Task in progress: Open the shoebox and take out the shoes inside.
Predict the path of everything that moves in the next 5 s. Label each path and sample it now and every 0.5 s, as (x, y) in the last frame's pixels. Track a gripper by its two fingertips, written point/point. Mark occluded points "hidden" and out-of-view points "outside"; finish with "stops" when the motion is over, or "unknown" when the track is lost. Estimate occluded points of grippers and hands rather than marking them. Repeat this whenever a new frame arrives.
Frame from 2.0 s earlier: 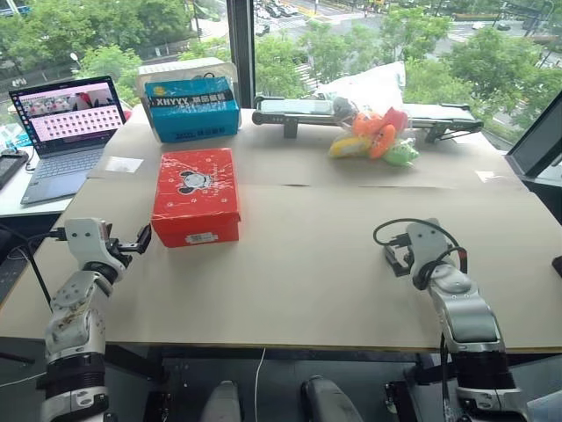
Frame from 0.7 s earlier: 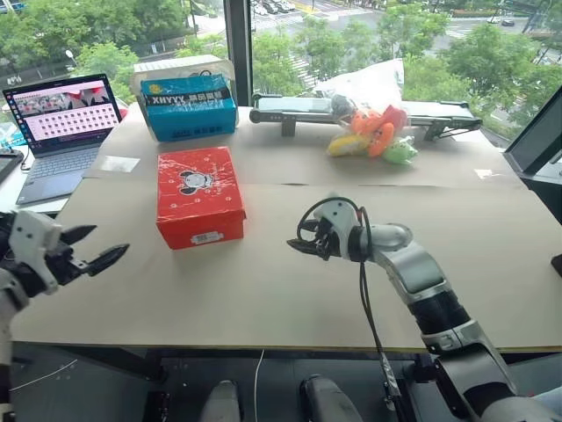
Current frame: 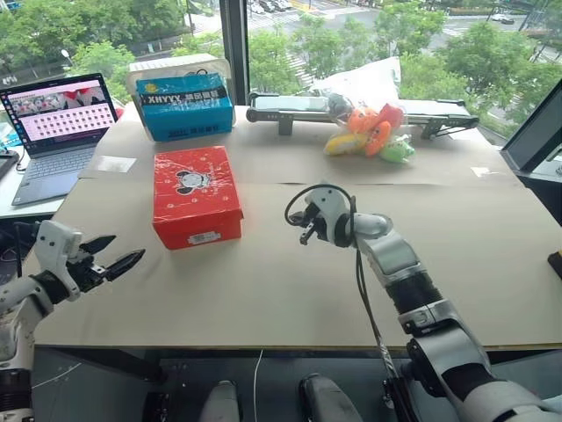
red shoebox: (197, 197) (197, 197) (203, 195) (210, 194) (230, 200) (262, 208) (291, 223) (303, 230) (306, 231) (297, 235) (295, 235)
left gripper: (116, 236)/(146, 250) (121, 238)/(126, 239) (139, 231)/(143, 232) (165, 225)/(170, 226) (195, 230)/(200, 232) (226, 248)/(231, 252) (247, 254)/(250, 259) (251, 252)/(253, 258) (258, 261)/(263, 265) (246, 256)/(249, 266) (206, 246)/(213, 255)
right gripper: (289, 219)/(293, 215) (285, 222)/(289, 219) (275, 221)/(278, 218) (260, 220)/(263, 217) (270, 229)/(273, 225) (304, 230)/(308, 226) (323, 254)/(326, 250) (328, 269)/(332, 265) (336, 265)/(340, 260) (344, 278)/(353, 267) (393, 260)/(401, 250)

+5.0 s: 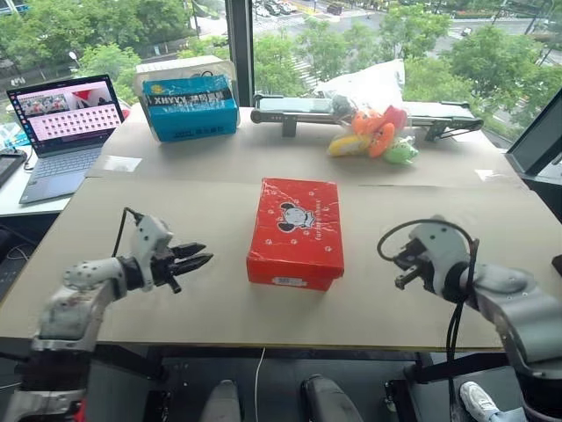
red shoebox: (295, 235) (295, 235) (295, 235) (293, 234) (285, 227) (274, 218) (258, 230) (255, 233) stops
left gripper: (206, 246)/(213, 255) (172, 248)/(179, 280) (177, 244)/(184, 276) (176, 242)/(185, 275) (173, 243)/(182, 277) (158, 235)/(169, 272) (145, 228)/(155, 270) (168, 237)/(179, 276) (186, 235)/(196, 274) (192, 233)/(202, 272) (193, 230)/(204, 268)
right gripper: (393, 260)/(401, 250) (355, 254)/(375, 234) (353, 258)/(365, 241) (335, 239)/(339, 236) (316, 215)/(318, 210) (267, 158)/(270, 153) (206, 173)/(210, 169) (267, 209)/(272, 201) (284, 232)/(290, 213) (278, 243)/(282, 223) (277, 243)/(278, 225)

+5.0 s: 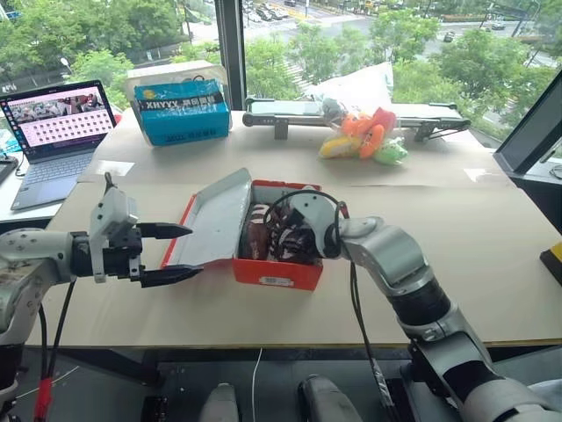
brown shoe: (294, 236) (292, 234) (291, 230) (297, 212) (335, 171) (348, 188) (355, 197) (360, 202) stops
left gripper: (193, 230)/(204, 268) (195, 227)/(206, 265) (197, 225)/(208, 262) (198, 226)/(208, 263) (197, 226)/(207, 262) (199, 224)/(209, 261) (200, 224)/(210, 260) (200, 225)/(210, 262) (201, 225)/(211, 262) (204, 226)/(214, 263) (205, 227)/(216, 264)
right gripper: (277, 243)/(278, 225) (281, 231)/(282, 223) (288, 224)/(289, 219) (296, 202)/(297, 197) (338, 163)/(341, 157) (353, 185)/(357, 181) (360, 196)/(364, 191) (383, 195)/(387, 188) (331, 112)/(331, 102) (266, 194)/(267, 188) (244, 231)/(248, 218)

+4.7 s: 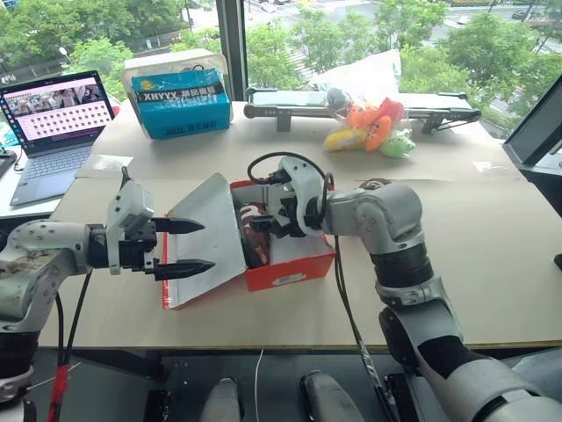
red shoebox: (249, 239) (246, 239) (247, 240) (249, 241) (253, 240) (255, 239) (246, 238) (238, 238) (234, 240) (234, 241) (236, 235)
brown shoe: (253, 236) (252, 237) (253, 238) (257, 239) (260, 236) (261, 235) (251, 232) (243, 231) (240, 233) (237, 233) (239, 219)
right gripper: (249, 224)/(252, 219) (240, 236)/(246, 217) (241, 240)/(245, 218) (257, 244)/(259, 222) (270, 225)/(273, 212) (259, 223)/(262, 218) (246, 222)/(249, 216) (239, 219)/(242, 213) (240, 223)/(242, 217) (247, 225)/(249, 217) (248, 209)/(250, 200)

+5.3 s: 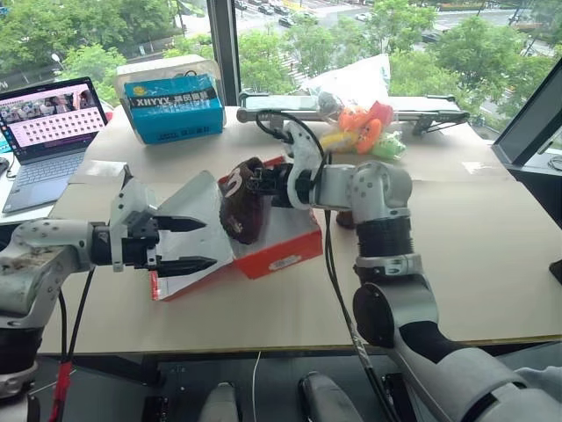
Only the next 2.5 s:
brown shoe: (242, 200) (256, 198) (296, 180) (387, 181) (405, 207) (410, 209)
left gripper: (207, 225)/(218, 261) (209, 225)/(220, 261) (211, 223)/(221, 259) (219, 211)/(229, 248) stops
right gripper: (248, 186)/(249, 178) (264, 180)/(266, 173) (305, 161)/(308, 154) (392, 165)/(395, 158) (414, 193)/(418, 187) (419, 195)/(422, 185)

